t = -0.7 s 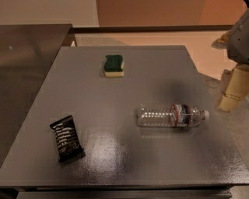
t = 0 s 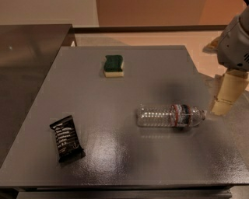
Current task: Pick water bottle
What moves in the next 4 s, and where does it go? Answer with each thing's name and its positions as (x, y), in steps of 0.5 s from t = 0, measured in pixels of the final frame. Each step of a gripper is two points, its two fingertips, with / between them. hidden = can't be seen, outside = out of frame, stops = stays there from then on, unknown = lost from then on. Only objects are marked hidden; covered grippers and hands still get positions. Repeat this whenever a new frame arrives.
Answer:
clear plastic water bottle: (172, 116) (172, 116) (172, 116) (172, 116) (172, 116) (172, 115) (172, 111) (172, 93) (170, 74)
robot gripper: (216, 116)/(203, 51) (205, 126)/(192, 61) (194, 136)/(180, 72) (191, 140)/(177, 80) (186, 141)/(172, 92) (180, 130)/(172, 105) (178, 123)/(172, 104) (179, 105)/(172, 87) (179, 86)/(170, 68)

